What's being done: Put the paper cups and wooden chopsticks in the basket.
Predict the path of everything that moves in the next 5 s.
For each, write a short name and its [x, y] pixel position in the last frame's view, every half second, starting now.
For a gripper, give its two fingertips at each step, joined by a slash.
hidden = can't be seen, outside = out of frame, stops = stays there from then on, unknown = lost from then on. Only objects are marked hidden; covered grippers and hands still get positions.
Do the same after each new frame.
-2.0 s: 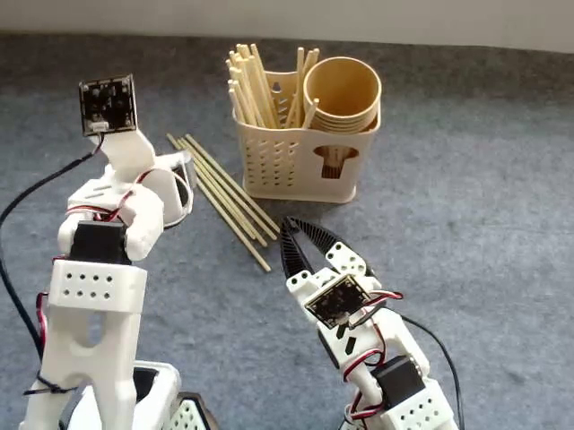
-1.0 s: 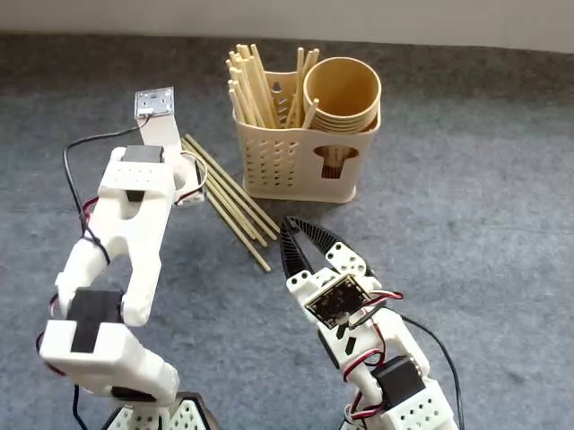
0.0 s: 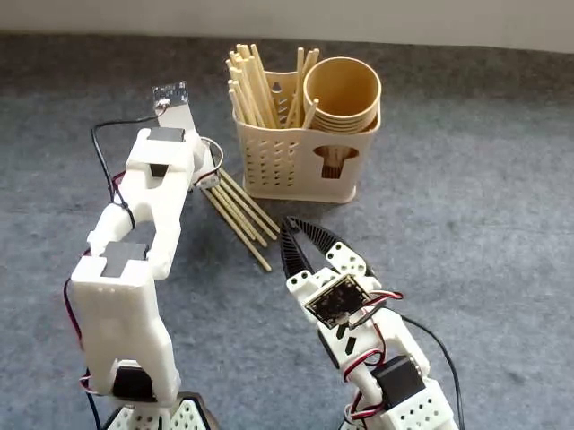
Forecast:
wooden chopstick: [219, 202] [211, 215] [203, 227] [197, 230] [197, 227] [200, 222] [197, 212] [193, 203] [186, 151] [197, 89] [228, 60]
left gripper: [186, 196]/[203, 190] [188, 198]/[202, 194] [191, 200]/[201, 198] [187, 204]/[196, 202] [188, 198]/[197, 196] [190, 190]/[199, 188] [185, 181]/[194, 179] [180, 172]/[189, 169] [172, 127]/[183, 125] [177, 63]/[189, 61] [205, 20]/[216, 17]

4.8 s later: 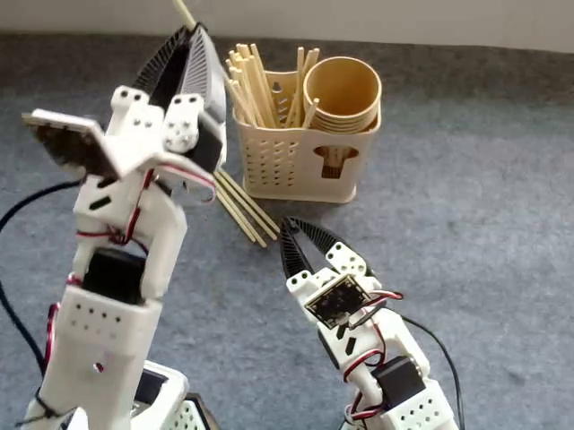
wooden chopstick: [214, 59] [248, 61] [252, 105] [252, 126] stops
wooden chopstick: [233, 184] [233, 184] [233, 184] [233, 184] [233, 184] [233, 184] [233, 184] [233, 184] [232, 184] [220, 197] [200, 218]
wooden chopstick: [229, 189] [229, 189] [229, 189] [229, 189] [229, 189] [229, 189] [229, 189] [229, 189] [228, 189] [215, 199] [187, 218]
wooden chopstick: [213, 187] [213, 187] [213, 187] [213, 187] [213, 187] [213, 187] [213, 187] [213, 187] [213, 188] [203, 197] [181, 220]
wooden chopstick: [222, 193] [222, 193] [222, 193] [222, 193] [222, 193] [222, 193] [222, 193] [222, 193] [222, 193] [209, 200] [183, 219]
left gripper: [187, 27]/[200, 24] [231, 9]/[241, 7] [231, 32]/[245, 32] [202, 73]/[213, 73] [176, 134]/[183, 133] [173, 173]/[183, 172] [179, 190]/[195, 189] [188, 190]/[213, 183] [192, 190]/[221, 177] [185, 196]/[209, 184] [168, 207]/[191, 199]

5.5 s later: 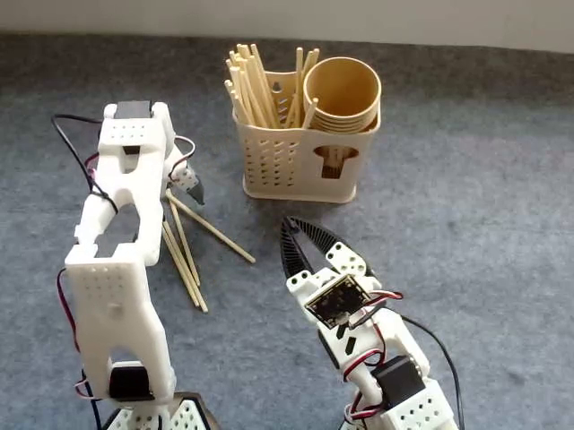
wooden chopstick: [198, 219] [198, 219] [194, 222] [187, 222] [181, 223] [175, 223] [169, 212] [158, 185] [151, 144] [158, 79] [202, 53]
left gripper: [160, 218]/[203, 204] [160, 218]/[184, 207] [169, 210]/[182, 204] [165, 208]/[177, 202] [161, 205]/[171, 201] [158, 203]/[166, 199] [152, 192]/[160, 187] [142, 170]/[150, 166] [136, 134]/[146, 126] [146, 72]/[157, 64] [194, 47]/[208, 40]
right gripper: [284, 219]/[290, 217] [284, 219]/[290, 217] [284, 219]/[290, 217] [286, 219]/[291, 216] [287, 218]/[292, 215] [288, 217]/[293, 214] [310, 200]/[317, 198] [363, 210]/[370, 209] [368, 267]/[374, 264] [367, 300]/[372, 298] [367, 303]/[372, 301]

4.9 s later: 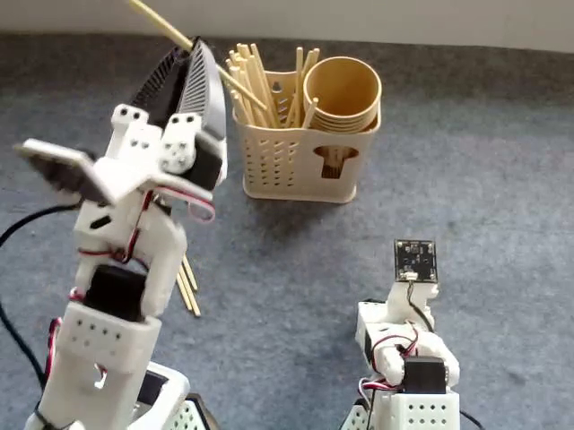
wooden chopstick: [193, 49] [241, 67] [251, 95] [257, 111] stops
left gripper: [186, 47]/[199, 38] [230, 49]/[242, 49] [236, 58]/[257, 61] [234, 72]/[261, 78] [213, 108]/[240, 114] [134, 166]/[160, 166] [109, 226]/[132, 224] [109, 252]/[133, 250] [127, 254]/[151, 253] [142, 255]/[166, 255] [146, 254]/[169, 254]

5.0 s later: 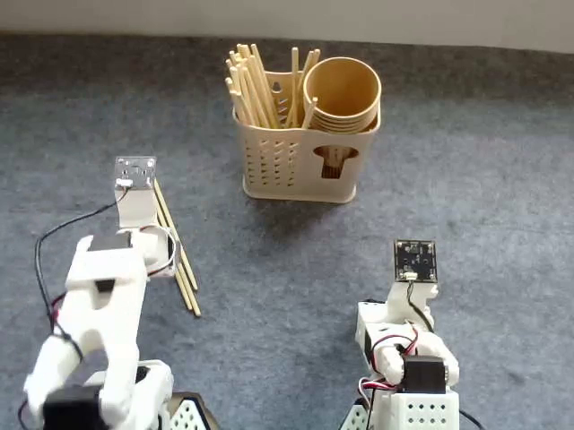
wooden chopstick: [171, 224] [172, 222] [176, 217] [176, 218] [175, 217] [172, 214] [177, 211] [179, 200] [165, 163] [151, 127] [173, 73]
wooden chopstick: [165, 242] [165, 242] [165, 242] [158, 243] stops
wooden chopstick: [172, 247] [172, 247] [172, 247] [163, 248] [158, 248] stops
left gripper: [146, 254]/[169, 254] [152, 251]/[177, 249] [159, 239]/[181, 236] [164, 234]/[179, 232] [168, 227]/[178, 226] [168, 218]/[177, 216] [173, 207]/[182, 206] [175, 192]/[184, 191] [160, 155]/[170, 154] [145, 119]/[155, 116] [163, 51]/[175, 48]

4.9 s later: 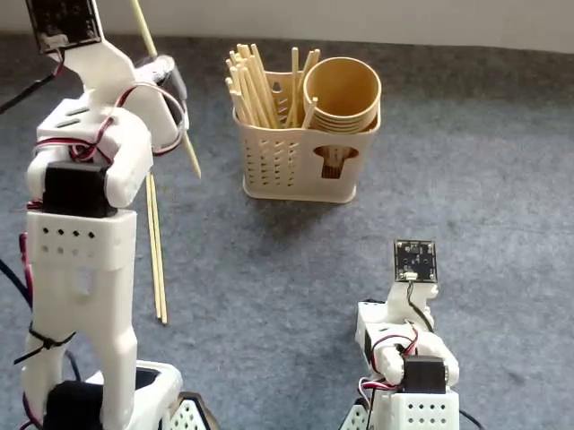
wooden chopstick: [163, 79] [214, 48] [249, 48] [272, 69] [293, 86] stops
left gripper: [153, 59]/[165, 56] [201, 17]/[213, 16] [225, 9]/[239, 9] [233, 25]/[251, 24] [236, 39]/[257, 37] [187, 80]/[204, 79] [134, 164]/[153, 161] [126, 199]/[146, 196] [128, 220]/[149, 217] [135, 230]/[155, 227] [142, 229]/[155, 228]

